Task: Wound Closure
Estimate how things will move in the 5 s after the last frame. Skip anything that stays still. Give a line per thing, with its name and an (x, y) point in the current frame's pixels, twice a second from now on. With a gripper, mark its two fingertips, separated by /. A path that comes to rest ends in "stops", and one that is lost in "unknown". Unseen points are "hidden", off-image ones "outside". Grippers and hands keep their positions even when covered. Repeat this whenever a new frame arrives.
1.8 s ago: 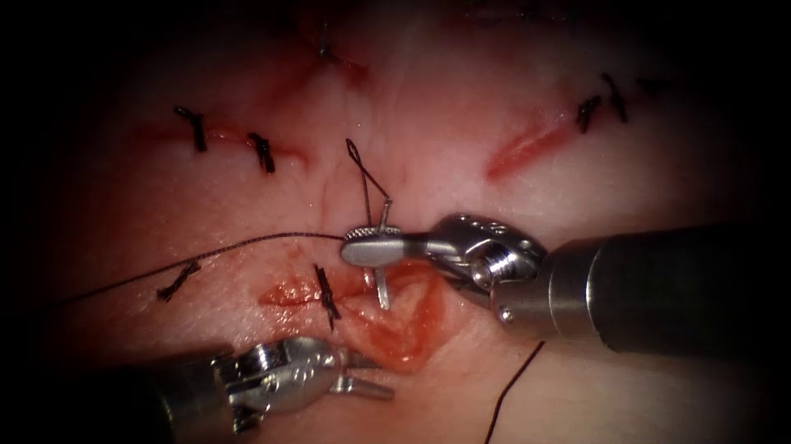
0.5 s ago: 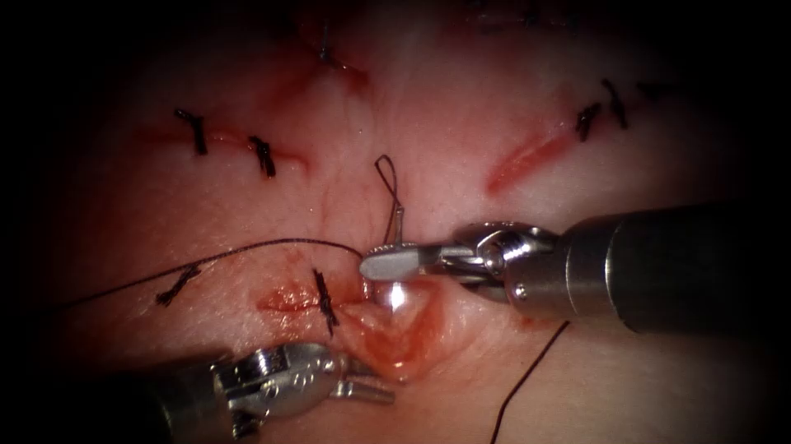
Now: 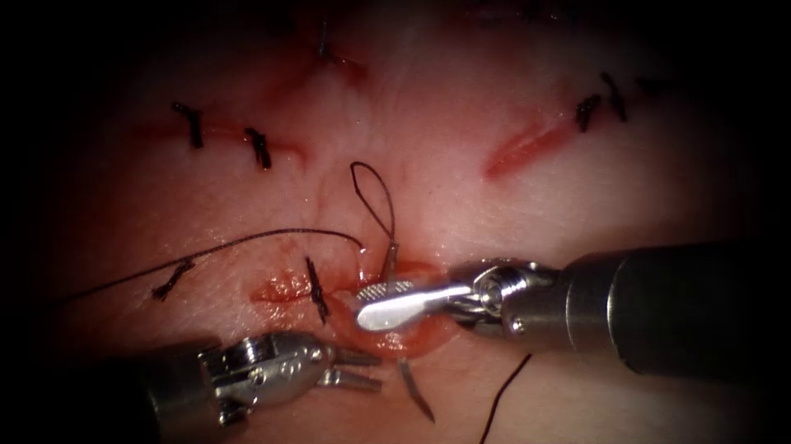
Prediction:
curved suture needle: (394, 313) (382, 270) (377, 250) (376, 245) (381, 266) (388, 303) (348, 381) (282, 425) (290, 432) (263, 427) (147, 344)
black suture thread: (308, 236) (304, 233) (303, 232) (303, 232) (303, 232) (307, 239) (310, 266) (309, 285) (297, 298) (303, 303) (273, 306)
left gripper: (381, 360)/(382, 386) (375, 329)/(385, 382) (382, 292)/(395, 353) (395, 249)/(410, 307) (398, 276)/(405, 297) (408, 318)/(408, 335) outside outside outside outside (96, 366)/(99, 391)
right gripper: (357, 294)/(358, 319) (424, 239)/(431, 269) (450, 223)/(457, 261) (447, 233)/(451, 280) (441, 247)/(441, 273) (431, 261)/(430, 270) (403, 264)/(405, 300) (378, 252)/(382, 327) (355, 268)/(357, 334) (365, 289)/(365, 300) (386, 414)/(387, 416)

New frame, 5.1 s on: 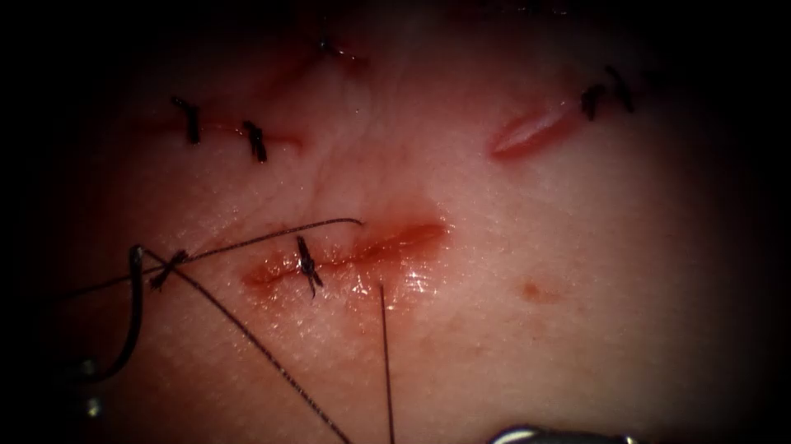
black suture thread: (266, 306) (229, 263) (224, 249) (222, 253) (228, 270) (233, 287) (220, 304) (211, 309) (211, 311) (218, 308) (232, 300)
left gripper: (96, 366)/(99, 391) outside outside outside outside (12, 274)/(12, 284) outside outside outside (9, 234)/(12, 243) (11, 237)/(15, 246)
right gripper: (391, 442)/(392, 442) (378, 335)/(392, 428) (377, 252)/(387, 333) (342, 281)/(342, 294) outside outside (372, 324)/(387, 422) (368, 276)/(379, 361) (365, 269)/(371, 313) (374, 355)/(374, 371) outside

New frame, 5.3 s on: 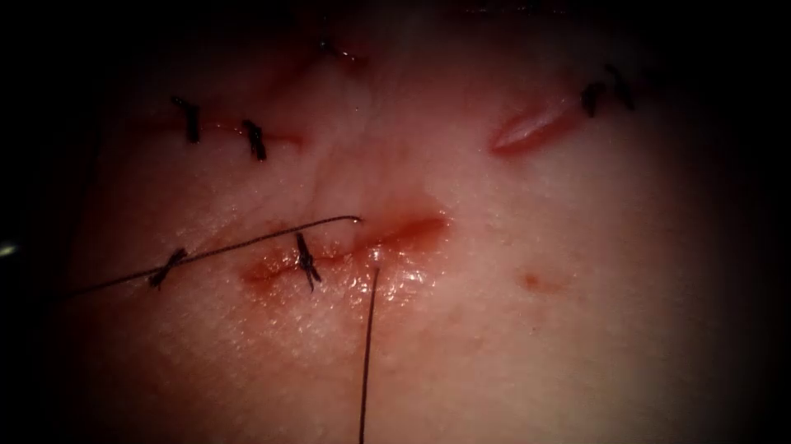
black suture thread: (237, 297) (236, 299) (235, 300) (238, 297) (283, 279) (341, 255) (346, 255) (347, 255) (353, 254) (359, 253) (360, 253)
right gripper: outside (361, 280)/(377, 359) (360, 273)/(368, 316) (360, 340)/(361, 352) outside outside (375, 295)/(398, 381) (368, 249)/(382, 323) outside outside (337, 365)/(368, 442)

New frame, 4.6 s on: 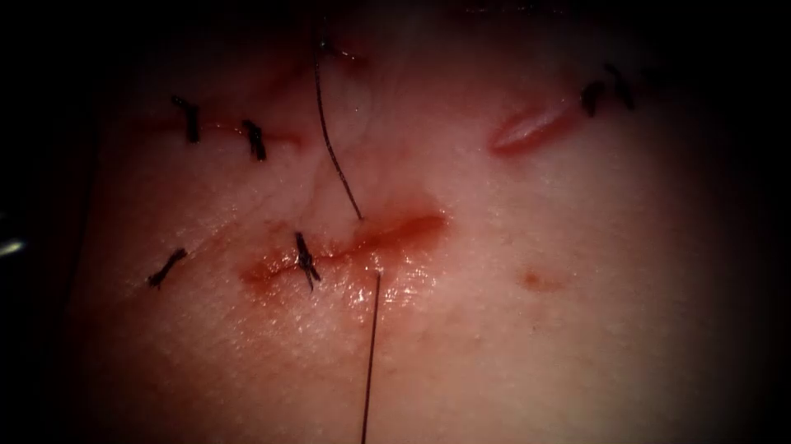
black suture thread: (360, 253) (360, 253) (362, 253) (368, 257) (368, 290) (370, 306) (372, 309) (374, 312) (374, 312) (374, 312) (378, 306)
right gripper: outside (337, 365)/(368, 442) (345, 244)/(366, 318) (366, 284)/(368, 294) (361, 398)/(363, 401) (367, 378)/(365, 389) (382, 269)/(373, 298) (386, 180)/(367, 229) (356, 173)/(330, 227) (334, 176)/(321, 204) (325, 158)/(322, 170)

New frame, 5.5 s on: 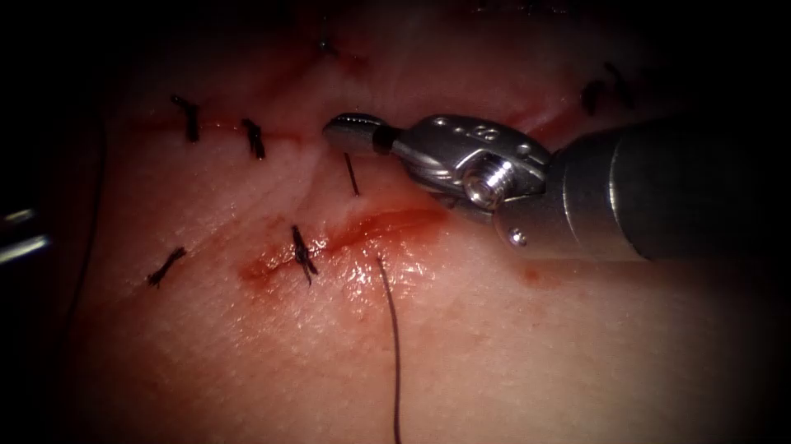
black suture thread: (384, 295) (384, 287) (383, 286) (382, 285) (381, 284) (381, 284) (380, 284) (379, 283) (377, 278) (374, 270) (371, 263)
left gripper: (32, 213)/(48, 241) (35, 201)/(49, 228) (45, 218)/(58, 240) (55, 235)/(66, 251) (110, 255)/(130, 306) (242, 290)/(280, 409) (395, 358)/(410, 437) (434, 392)/(439, 426) (449, 382)/(449, 420) (448, 342)/(445, 417) (446, 302)/(441, 414)
right gripper: (326, 122)/(324, 133) (321, 107)/(318, 118) (391, 104)/(381, 141) (460, 100)/(444, 163) (495, 106)/(476, 185) (484, 125)/(466, 204) (490, 130)/(472, 211) (485, 140)/(468, 223) (450, 155)/(437, 225) (394, 174)/(388, 220) (339, 192)/(340, 216)

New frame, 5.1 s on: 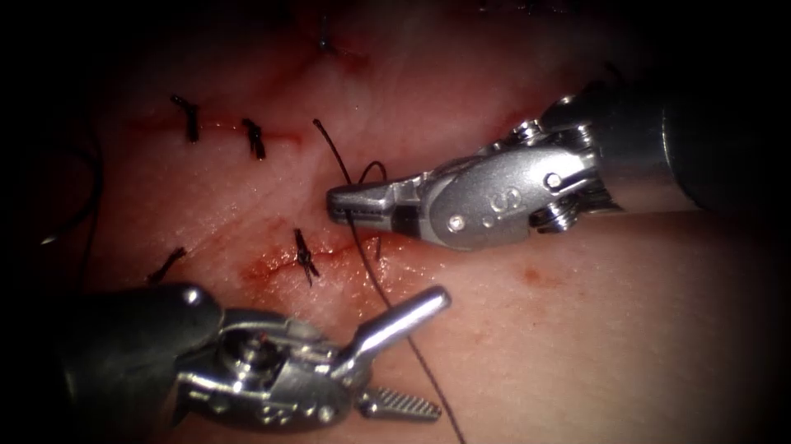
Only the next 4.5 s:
black suture thread: (371, 261) (366, 262) (362, 263) (347, 262) (288, 250) (253, 239) (253, 206) (296, 223) (332, 238) (321, 242)
left gripper: (446, 294)/(440, 413) (423, 318)/(420, 401) (400, 343)/(400, 389) (355, 359)/(357, 375) (220, 342)/(223, 356) (143, 324)/(147, 339) (171, 207)/(176, 224) (249, 230)/(253, 246) (316, 260)/(319, 273) (312, 249)/(314, 264)
right gripper: (328, 196)/(330, 215) (345, 189)/(347, 205) (363, 181)/(364, 196) (381, 168)/(381, 182) (400, 133)/(400, 148) (328, 94)/(328, 109) (277, 201)/(281, 216) (257, 194)/(259, 209) (240, 166)/(237, 207) (252, 162)/(260, 231)

